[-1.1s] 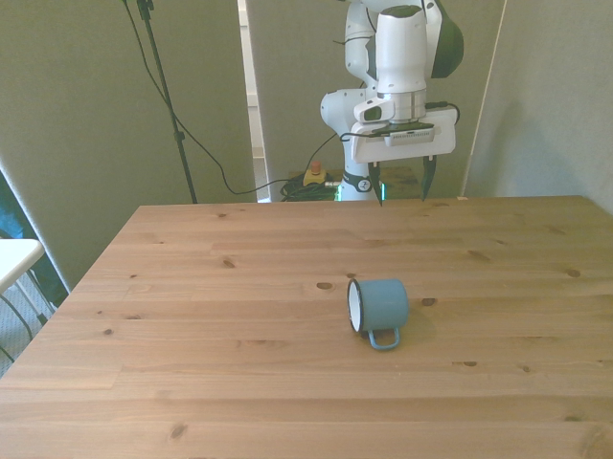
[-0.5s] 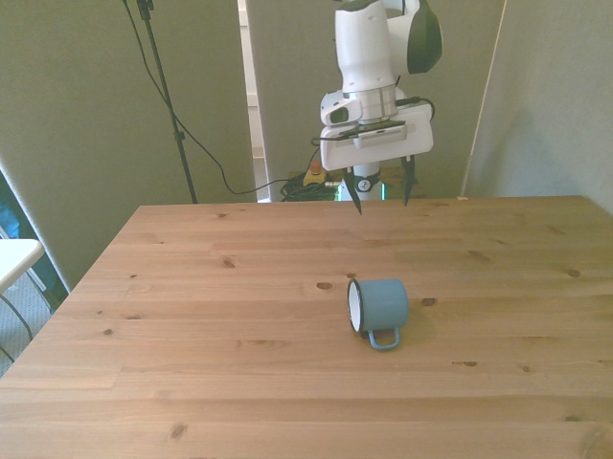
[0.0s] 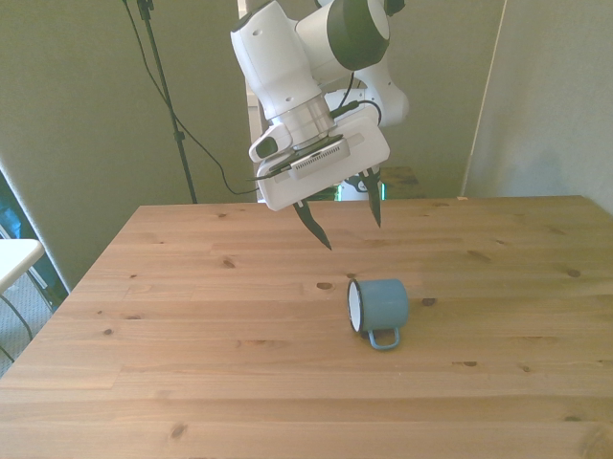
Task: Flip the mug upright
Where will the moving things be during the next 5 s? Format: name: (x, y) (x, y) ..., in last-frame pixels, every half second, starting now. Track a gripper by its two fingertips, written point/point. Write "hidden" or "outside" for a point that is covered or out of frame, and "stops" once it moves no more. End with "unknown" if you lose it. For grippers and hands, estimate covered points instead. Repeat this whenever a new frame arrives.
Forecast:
blue enamel mug: (378, 309) (378, 309) (378, 309) (378, 309) (378, 309) (378, 309) (379, 309) (380, 309) (381, 307) (382, 300) (382, 289)
gripper: (331, 243)/(376, 223) (315, 271)/(356, 246) (346, 297)/(382, 265) (369, 309)/(399, 272) (375, 305)/(403, 267) (372, 303)/(399, 265) (373, 302)/(397, 267) (381, 293)/(393, 276) (393, 283)/(394, 280) (401, 277)/(401, 277) (408, 275)/(408, 275)

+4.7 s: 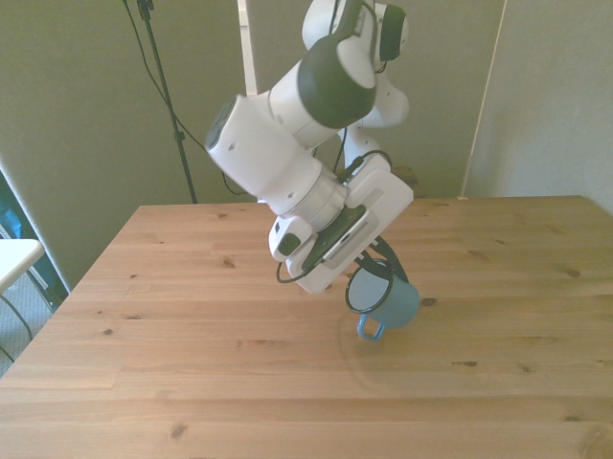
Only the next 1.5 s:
blue enamel mug: (382, 296) (381, 284) (356, 294) (359, 297)
gripper: (403, 278)/(403, 278) (402, 272)/(402, 272) (382, 288)/(382, 288) (385, 292)/(385, 292)

